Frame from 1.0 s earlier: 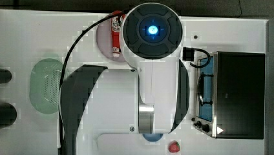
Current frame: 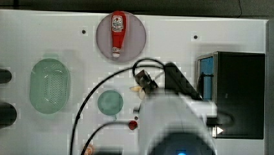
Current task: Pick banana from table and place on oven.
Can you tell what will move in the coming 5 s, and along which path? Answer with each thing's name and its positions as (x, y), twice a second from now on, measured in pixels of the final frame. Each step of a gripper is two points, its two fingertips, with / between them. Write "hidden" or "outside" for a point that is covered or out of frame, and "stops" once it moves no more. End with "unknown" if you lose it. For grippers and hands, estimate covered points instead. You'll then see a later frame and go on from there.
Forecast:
yellow peeled banana: (143, 91) (143, 91) hidden hidden hidden hidden hidden hidden (211, 73) hidden hidden
robot gripper: (158, 89)/(176, 108) (146, 83)/(159, 97) (141, 83)/(152, 95) (141, 86)/(149, 95) (142, 86)/(149, 94) (142, 86)/(150, 94) (151, 82)/(158, 90) (171, 71)/(180, 81) (214, 72)/(222, 82) (245, 80)/(254, 90) (244, 83)/(253, 93)

